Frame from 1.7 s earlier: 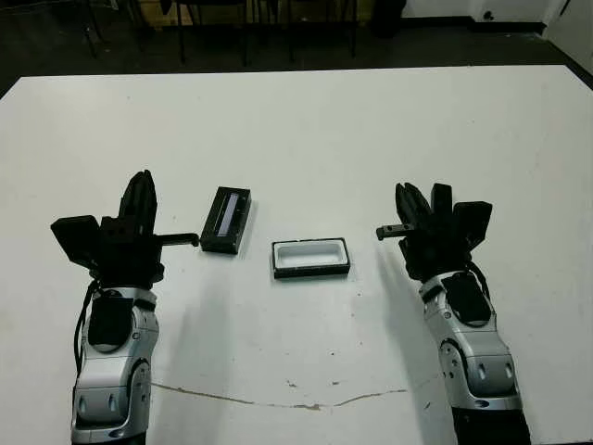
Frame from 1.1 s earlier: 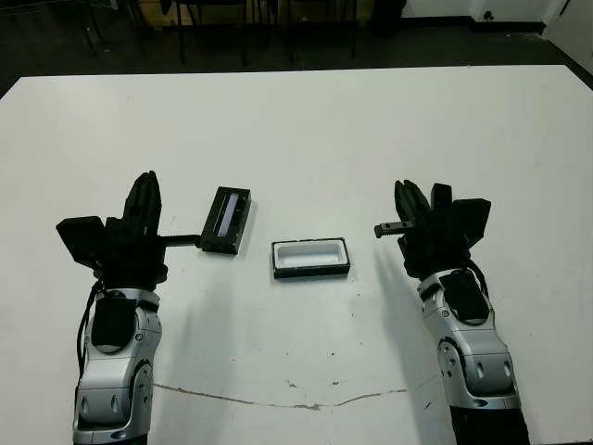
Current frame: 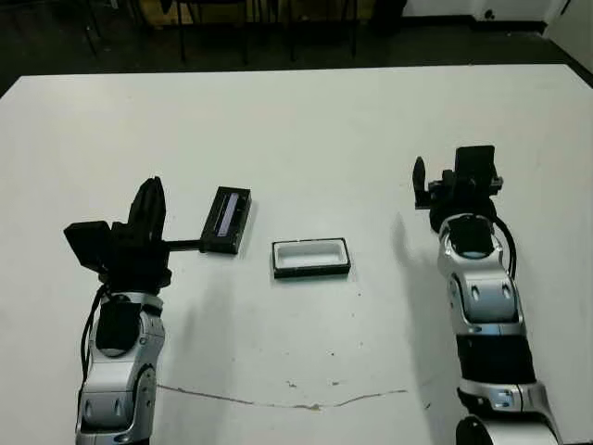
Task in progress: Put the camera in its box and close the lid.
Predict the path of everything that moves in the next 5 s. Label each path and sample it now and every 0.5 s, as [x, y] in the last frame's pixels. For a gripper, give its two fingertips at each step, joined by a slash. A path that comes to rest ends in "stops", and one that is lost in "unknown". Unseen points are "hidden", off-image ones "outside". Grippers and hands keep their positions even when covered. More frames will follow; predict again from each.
small black camera: [442, 208] [442, 208] [442, 208] [442, 208] [442, 208] [442, 208] [442, 208] [446, 208] [453, 190] [438, 171] [395, 191]
left gripper: [150, 178]/[158, 176] [152, 180]/[160, 178] [154, 182]/[162, 180] [155, 185]/[163, 183] [156, 187]/[163, 185] [157, 188]/[164, 187] [158, 189]/[165, 187] [159, 190]/[166, 188] stops
right gripper: [420, 157]/[485, 157] [416, 168]/[482, 171] [411, 181]/[477, 187] [408, 195]/[472, 202] [407, 202]/[471, 210] [412, 203]/[469, 211] [425, 206]/[457, 211] [435, 208]/[457, 212] [441, 192]/[466, 195] [426, 172]/[453, 178] [390, 186]/[408, 200]

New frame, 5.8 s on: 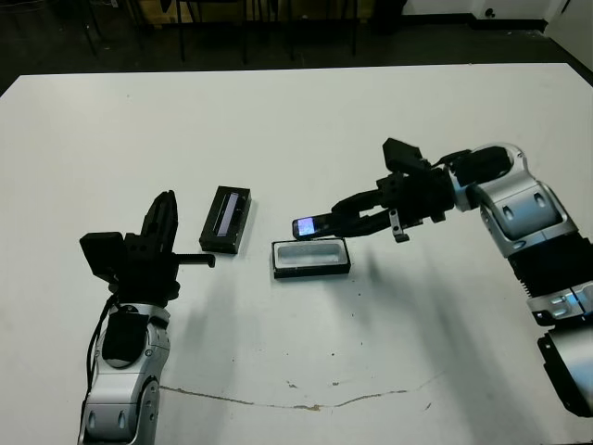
small black camera: [326, 224] [321, 234] [319, 241] [318, 250] [309, 252] stops
left gripper: [165, 192]/[172, 190] [165, 192]/[172, 190] [165, 192]/[172, 190] [165, 192]/[172, 190] [166, 193]/[173, 191] [165, 197]/[172, 195] [162, 196]/[170, 194] [148, 182]/[159, 181] [151, 180]/[167, 180] [169, 192]/[193, 194] [174, 199]/[215, 203]
right gripper: [332, 209]/[335, 235] [326, 218]/[330, 245] [324, 225]/[328, 251] [322, 235]/[327, 260] [314, 239]/[317, 263] [312, 240]/[316, 263] [339, 171]/[334, 225] [375, 135]/[347, 187] [395, 134]/[364, 165] [398, 141]/[385, 152] [398, 144]/[389, 150]

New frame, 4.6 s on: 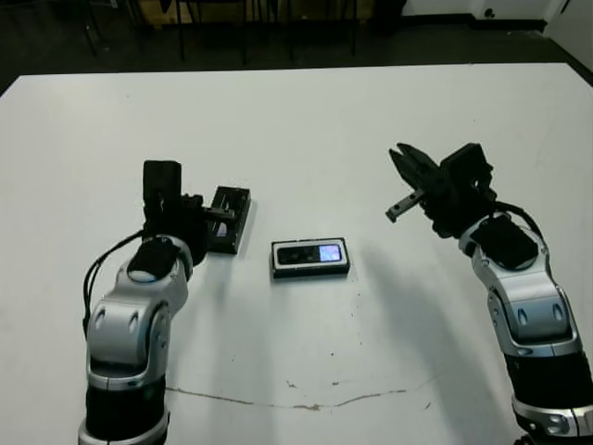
black box lid: [225, 220] [225, 220] [225, 220] [225, 220] [225, 220] [226, 212] [228, 196] [227, 153] [248, 196] [266, 212] [275, 233]
left gripper: [172, 195]/[198, 197] [175, 200]/[220, 205] [177, 204]/[241, 213] [180, 207]/[251, 221] [191, 217]/[250, 222] [201, 211]/[248, 219] [206, 196]/[245, 212] [208, 138]/[236, 180] [234, 180]/[250, 220] [253, 199]/[268, 236] [264, 220]/[276, 254]
right gripper: [398, 143]/[389, 149] [397, 144]/[388, 150] [396, 145]/[388, 151] [396, 146]/[387, 151] [396, 146]/[387, 152] [396, 148]/[388, 154] [397, 151]/[388, 157] [399, 152]/[391, 157] [403, 152]/[395, 158] stops

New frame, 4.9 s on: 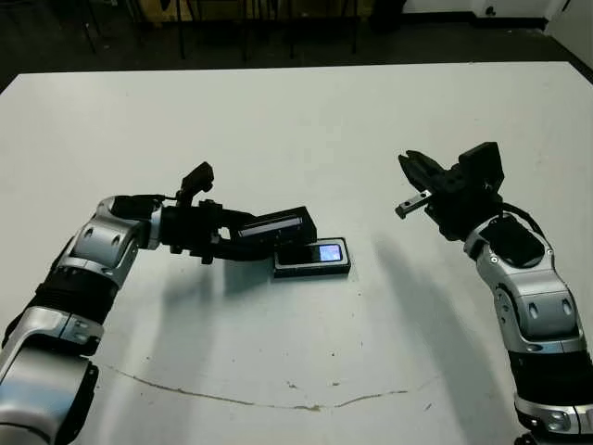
black box lid: [273, 231] [282, 239] [285, 245] [289, 249] [295, 250] [302, 251] [314, 252] [318, 254] [318, 255] [316, 256] [312, 256]
left gripper: [262, 219]/[274, 253] [270, 223]/[282, 258] [274, 230]/[282, 268] [278, 235]/[285, 275] [284, 236]/[292, 278] [290, 236]/[300, 277] [302, 236]/[310, 277] [311, 236]/[318, 279] [318, 235]/[323, 283] [306, 231]/[309, 285] [263, 231]/[268, 289]

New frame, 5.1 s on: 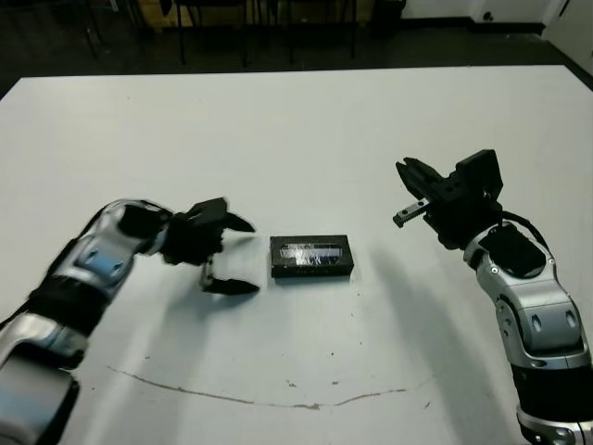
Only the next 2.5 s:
left gripper: [255, 231]/[259, 289] [207, 192]/[242, 240] [253, 161]/[287, 178] [258, 162]/[283, 169] [247, 170]/[264, 174] [236, 178]/[244, 180]

